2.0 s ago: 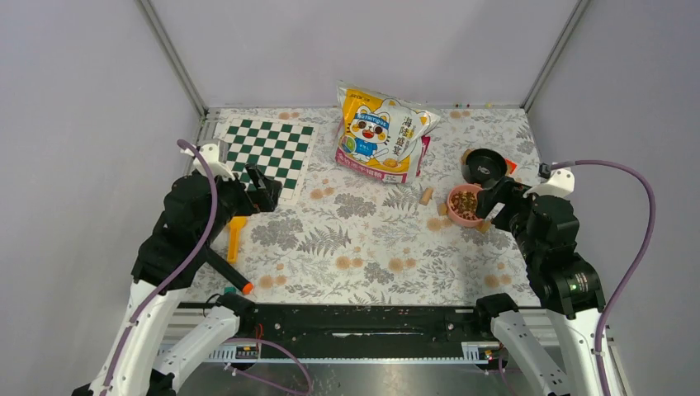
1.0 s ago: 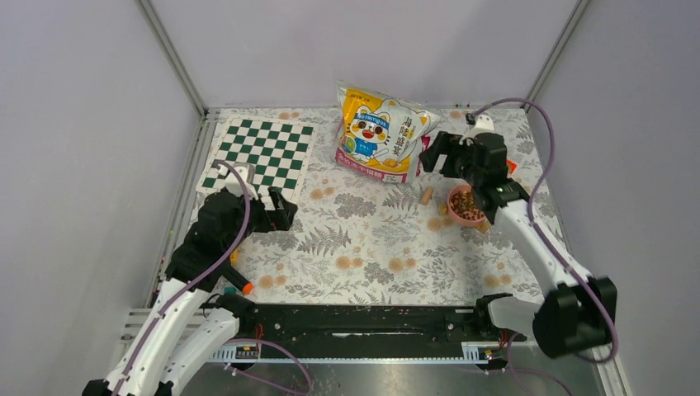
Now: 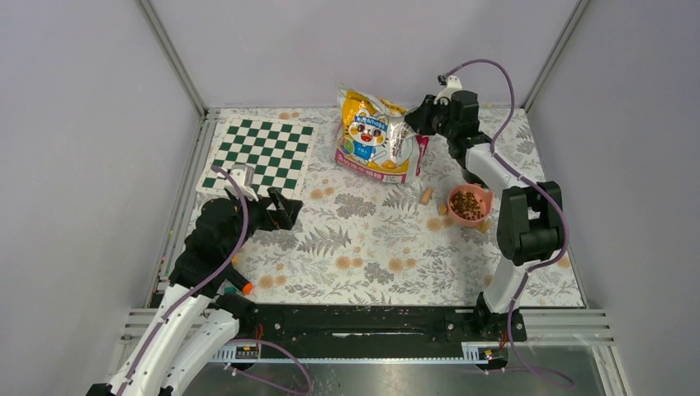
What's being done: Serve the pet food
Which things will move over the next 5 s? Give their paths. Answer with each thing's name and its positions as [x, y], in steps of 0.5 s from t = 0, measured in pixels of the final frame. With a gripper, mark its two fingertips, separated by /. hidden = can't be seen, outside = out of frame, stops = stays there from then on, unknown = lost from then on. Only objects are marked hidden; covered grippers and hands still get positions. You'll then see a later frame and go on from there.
yellow and white pet food bag: [378, 137] [371, 159] [370, 187] [370, 193] [370, 186] [365, 184] stops
robot's left gripper: [274, 199]/[302, 201] [276, 203]/[302, 204] [290, 208]/[313, 208] [319, 212]/[332, 208] [342, 209]/[349, 206] [334, 185]/[341, 183] [334, 150]/[346, 147] [358, 144]/[366, 142] [364, 142]/[368, 141] [366, 144]/[368, 143] [370, 143]/[370, 143]
robot's right gripper: [405, 119]/[406, 119] [386, 156]/[386, 156] [381, 180]/[403, 181] [425, 176]/[435, 179] [405, 209]/[409, 210] [383, 219]/[388, 220] [397, 189]/[411, 191] [379, 166]/[391, 168] [376, 167]/[388, 169] [373, 165]/[385, 167] [369, 156]/[383, 158]

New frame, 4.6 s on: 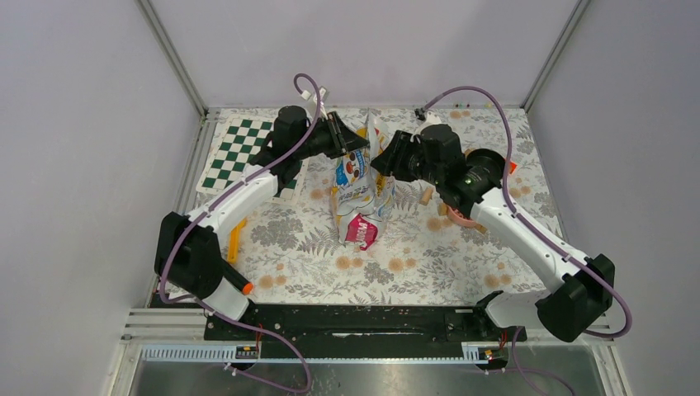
robot's left gripper: [367, 143]/[369, 143] [371, 143]/[371, 143] [372, 143]/[372, 143] [371, 143]/[371, 143] [370, 144]/[370, 143] [370, 145]/[370, 144] [366, 148]/[367, 148] [355, 150]/[356, 150] [357, 141]/[364, 139] [363, 146]/[367, 144] [367, 143]/[369, 142]
robot's right gripper: [372, 163]/[384, 165] [367, 154]/[381, 156] [366, 152]/[376, 154] [369, 150]/[376, 153] [369, 149]/[375, 152] [373, 150]/[373, 150] [374, 153]/[374, 153] [375, 150]/[375, 150] [372, 150]/[372, 150] stops

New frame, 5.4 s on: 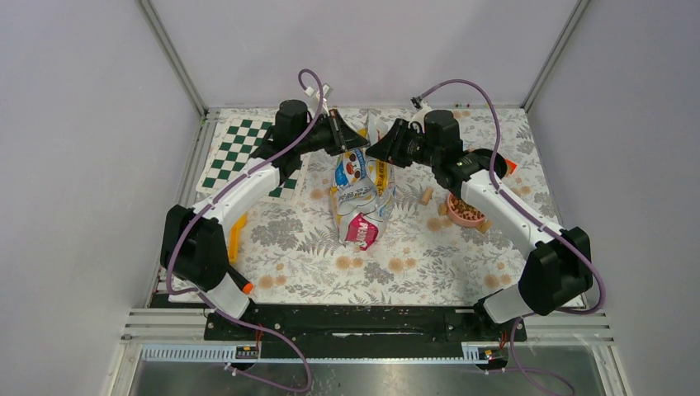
robot's right gripper: [366, 152]/[371, 154] [369, 152]/[369, 152] [370, 152]/[370, 152] [383, 156]/[383, 156] [363, 152]/[375, 155] [366, 153]/[370, 154] [362, 150]/[375, 153] [365, 149]/[368, 150] [363, 149]/[367, 150] [368, 149]/[368, 149] [370, 150]/[370, 150]

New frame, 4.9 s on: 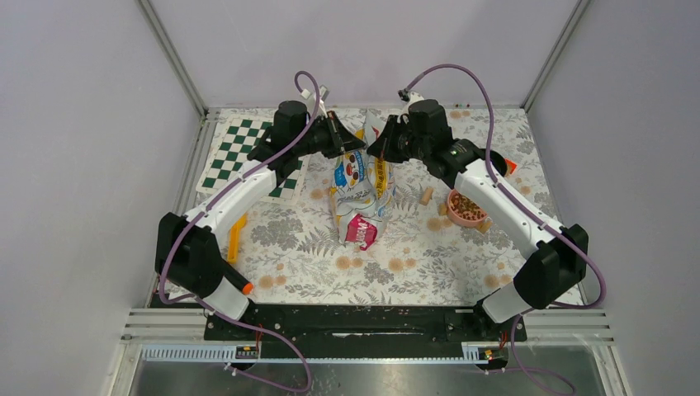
robot's left gripper: [364, 144]/[364, 144] [364, 145]/[364, 145] [363, 145]/[363, 145] [361, 146]/[362, 146] [356, 149]/[356, 149] [360, 149]/[362, 149] [367, 160]/[368, 160] [340, 144]/[340, 144] [308, 137]/[314, 137] [270, 138]/[293, 134] [249, 212]/[278, 198]
robot's right gripper: [370, 150]/[370, 150] [370, 151]/[370, 151] [365, 151]/[368, 152] [366, 152]/[366, 152] [383, 150]/[383, 150] [379, 150]/[379, 150] [372, 160]/[373, 160] [392, 149]/[392, 149] [384, 141]/[397, 139] [399, 137]/[430, 132] [416, 190]/[447, 187]

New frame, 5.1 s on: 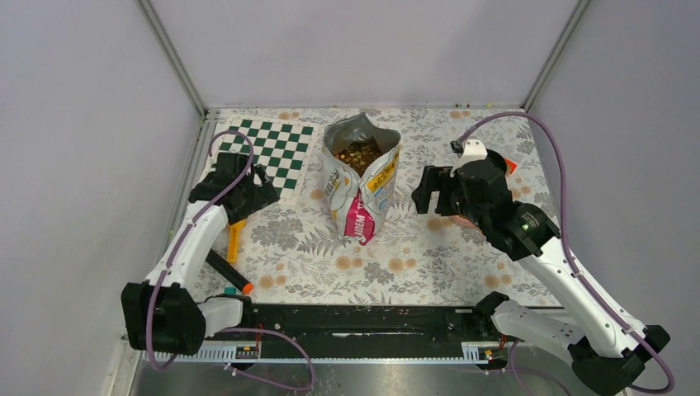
orange plastic scoop: [235, 225] [235, 225] [237, 225] [244, 223] [244, 216] [251, 169] [321, 117] [340, 108] [340, 111] [350, 110] [361, 111]
robot's left gripper: [247, 215]/[275, 199] [223, 219]/[246, 197] [231, 230]/[252, 209] [246, 235]/[262, 219] [246, 237]/[249, 234] [257, 186]/[262, 182] [328, 141]/[332, 142] [348, 134]/[351, 135] [346, 135]/[354, 141] [308, 97]/[332, 110] [317, 102]/[340, 111]
robot's right gripper: [413, 193]/[444, 191] [405, 204]/[433, 202] [403, 206]/[431, 203] [403, 206]/[431, 203] [403, 207]/[431, 204] [392, 207]/[418, 201] [344, 192]/[358, 185] [331, 173]/[338, 166] [329, 173]/[331, 170] [360, 163]/[365, 157] [387, 149]/[393, 142]

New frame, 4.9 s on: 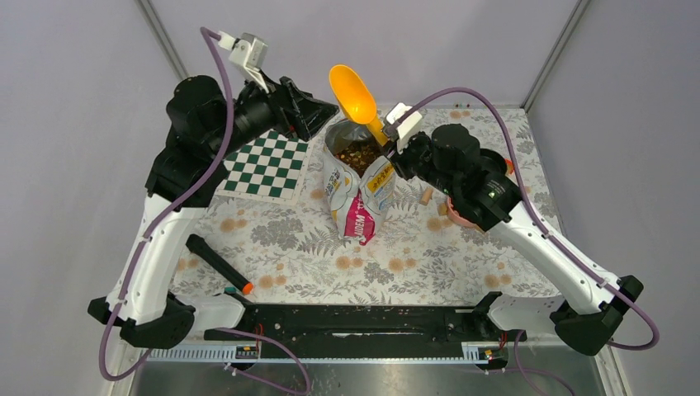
orange plastic scoop: [361, 107] [361, 120] [362, 134] [365, 121] [368, 107] [376, 102] [383, 108] [382, 108] [381, 108] [380, 109] [389, 118]
robot's left gripper: [314, 96]/[338, 105] [320, 109]/[342, 115] [335, 116]/[340, 117] [335, 114]/[337, 115] [325, 94]/[326, 94] [338, 94]/[338, 93] [346, 101]/[346, 100] [346, 102]/[347, 101] [346, 103]/[346, 102] [345, 105]/[346, 104] [326, 120]/[343, 112]
robot's right gripper: [383, 149]/[390, 142] [394, 150]/[399, 143] [395, 158]/[400, 150] [392, 168]/[418, 140] [419, 125]/[443, 124] [407, 106]/[405, 112] [412, 102]/[407, 106] [404, 107]/[404, 109] [402, 107]/[402, 109] [401, 106]/[401, 108] [401, 113]/[403, 115]

